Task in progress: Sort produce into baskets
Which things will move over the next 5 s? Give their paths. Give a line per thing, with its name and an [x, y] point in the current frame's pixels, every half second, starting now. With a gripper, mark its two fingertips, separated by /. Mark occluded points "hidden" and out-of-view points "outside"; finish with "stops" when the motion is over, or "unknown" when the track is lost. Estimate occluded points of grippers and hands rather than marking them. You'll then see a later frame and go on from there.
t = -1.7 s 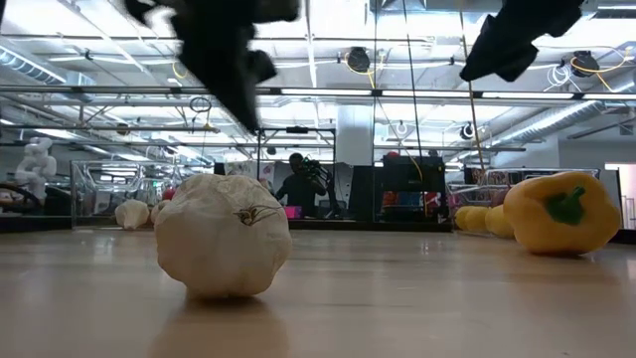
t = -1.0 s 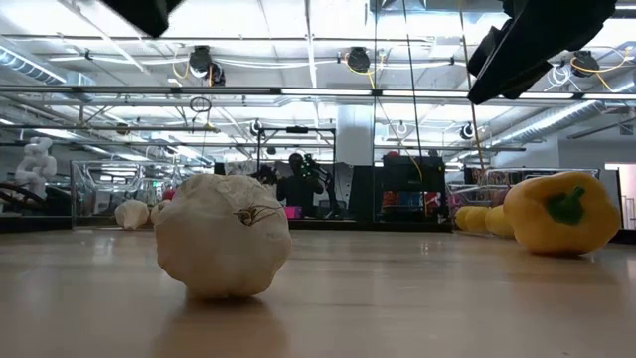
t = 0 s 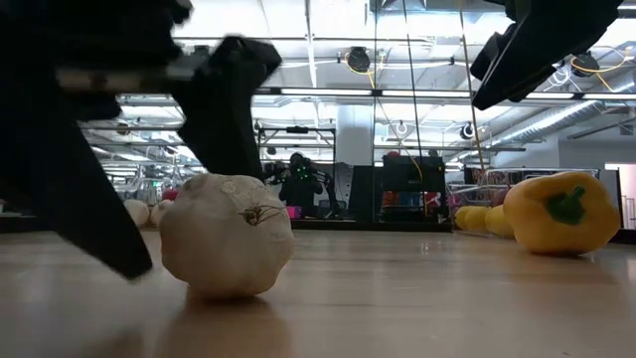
white garlic bulb: [227, 236] [252, 230] [271, 199] [257, 79] [202, 41] [173, 88] [172, 124] [138, 186] hidden hidden hidden
robot's left gripper: [261, 209]/[141, 264] [282, 239]/[183, 290] [297, 225]/[232, 260] [270, 69]/[243, 83] [206, 43]/[200, 54] [161, 88]/[160, 101] [169, 125]/[168, 140] [163, 142]/[168, 157] [184, 130]/[195, 136] [227, 96]/[232, 85] [238, 81]/[243, 68]
robot's right gripper: [488, 94]/[478, 106] [491, 98]/[480, 110] [493, 101]/[482, 113] [497, 107]/[486, 117] [502, 113]/[492, 124] [430, 31]/[428, 41] [409, 7]/[409, 18] [421, 16]/[419, 27] [445, 31]/[442, 43] [625, 80]/[596, 91] [634, 181]/[604, 171]

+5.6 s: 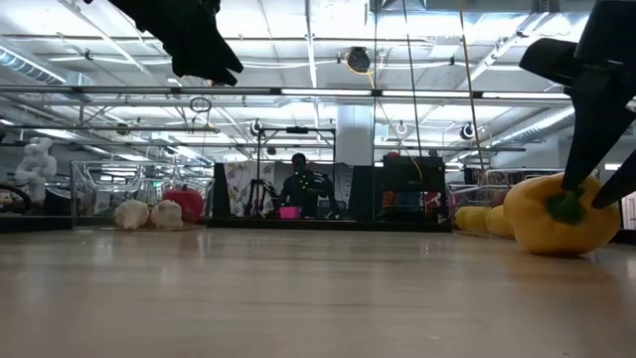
yellow bell pepper: [561, 213] [561, 213] [563, 214] [546, 203] [458, 141] [370, 80] [290, 39] [247, 79] [203, 118] [163, 159] [142, 193]
robot's left gripper: [237, 83]/[242, 71] [237, 83]/[242, 70] [237, 83]/[242, 70] [237, 83]/[242, 70] [238, 81]/[243, 68] [246, 24]/[243, 11] [200, 2]/outside [177, 2]/outside [177, 1]/outside outside outside
robot's right gripper: [596, 205]/[570, 190] [587, 201]/[564, 188] [576, 204]/[556, 193] [575, 205]/[571, 203] [531, 139]/[531, 139] [396, 0]/[396, 0] [290, 17]/[290, 17] [231, 69]/[232, 70] [194, 105]/[195, 105] [190, 119]/[193, 122] [190, 119]/[194, 125]

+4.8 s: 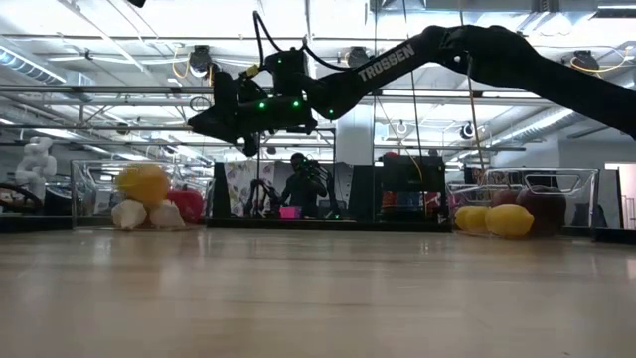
yellow bell pepper: [143, 185] [139, 206] stops
robot's right gripper: [190, 119]/[194, 125] [209, 94]/[212, 101] [379, 41]/[377, 48] outside outside outside outside outside outside outside outside

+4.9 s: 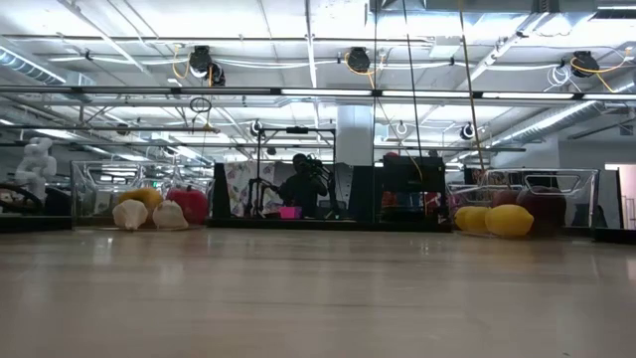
green chayote: hidden hidden hidden [628, 237] [439, 174] [311, 72] [305, 54] [305, 55] [306, 55] [302, 50] [302, 50]
robot's left gripper: outside outside outside outside outside outside outside [277, 10]/[255, 14] [286, 9]/[265, 28] [288, 16]/[270, 31] [290, 20]/[273, 33]
robot's right gripper: outside outside outside outside [426, 174]/[425, 195] [297, 45]/[302, 72] [300, 46]/[301, 67] [300, 46]/[301, 68] [300, 46]/[302, 68] [296, 41]/[298, 64] [294, 40]/[296, 62]

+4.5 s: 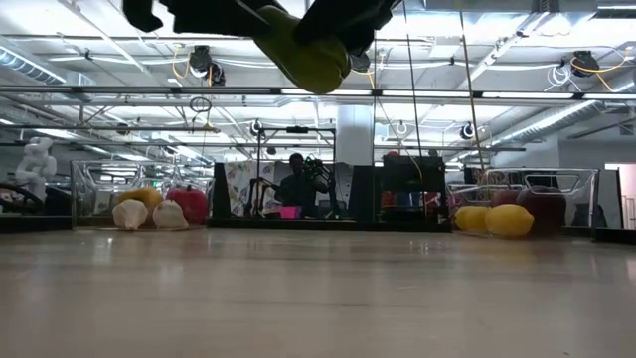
green chayote: [302, 50] [302, 50] [301, 50] [301, 51] [293, 63] [285, 74] [260, 96] [197, 118] [145, 141] [140, 169] [145, 201]
white garlic bulb: [130, 214] [130, 214] [130, 214] [130, 214] [130, 214] [130, 214] [130, 214] [130, 214] [130, 214] [128, 213] [113, 215]
robot's left gripper: [288, 16]/[270, 31] [290, 20]/[273, 33] [288, 20]/[274, 30] [287, 22]/[273, 32] [285, 25]/[270, 36] [283, 31]/[267, 42] [256, 72]/[250, 91] [210, 89]/[210, 105] [142, 118]/[145, 130] [146, 122]/[153, 134] [146, 119]/[160, 131]
robot's right gripper: [296, 41]/[298, 64] [294, 40]/[296, 62] [294, 40]/[296, 62] [293, 39]/[297, 64] [288, 34]/[294, 60] outside/[301, 14] outside outside outside/[388, 5] outside/[388, 5] outside/[383, 12]

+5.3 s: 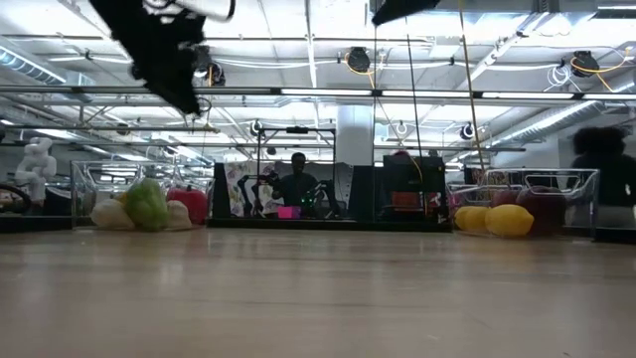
robot's left gripper: [185, 115]/[197, 119] [220, 62]/[220, 60] [195, 28]/[195, 27] [169, 49]/[168, 48] [160, 78]/[160, 77] [160, 91]/[159, 90] [159, 83]/[158, 82] [158, 86]/[158, 86] [159, 96]/[159, 96] [163, 88]/[163, 88] [163, 87]/[163, 87]
robot's right gripper: outside/[373, 22] [403, 43]/[399, 48] [455, 42]/[455, 42] [472, 61]/[472, 61] [476, 100]/[476, 100] [483, 116]/[483, 116] [486, 114]/[486, 114] [504, 103]/[504, 103] [508, 80]/[508, 80] [503, 86]/[503, 86] [502, 91]/[502, 91]

